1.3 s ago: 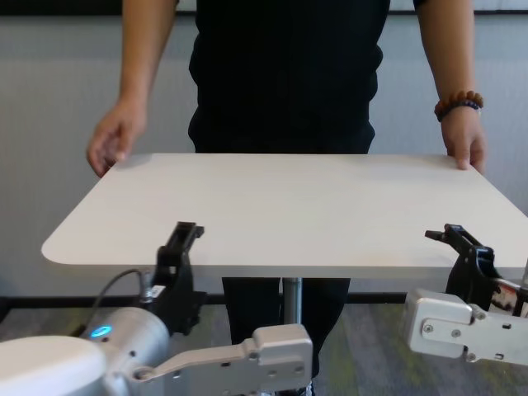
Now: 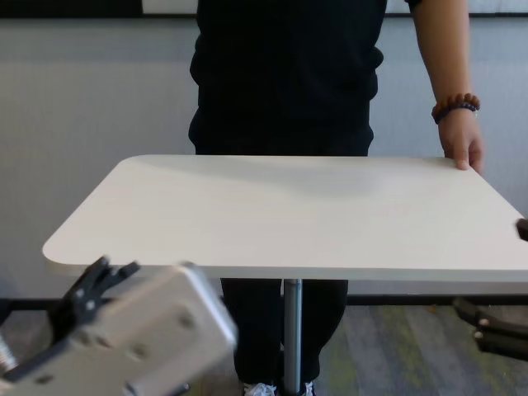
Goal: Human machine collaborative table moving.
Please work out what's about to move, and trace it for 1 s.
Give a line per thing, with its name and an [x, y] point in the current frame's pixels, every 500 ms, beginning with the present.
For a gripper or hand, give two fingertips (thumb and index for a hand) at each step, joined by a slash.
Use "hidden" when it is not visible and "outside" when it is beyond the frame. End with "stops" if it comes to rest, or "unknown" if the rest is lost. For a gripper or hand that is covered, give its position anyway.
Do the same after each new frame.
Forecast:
left gripper: [136, 266]/[186, 387] [135, 293]/[177, 394] [121, 303]/[157, 394]
right gripper: [518, 224]/[456, 304] [526, 302]/[471, 369] outside
hand on the left: outside [125, 161]/[88, 183] [133, 173]/[98, 181]
hand on the right: [462, 167]/[478, 173] [447, 168]/[487, 182] [427, 173]/[486, 179]

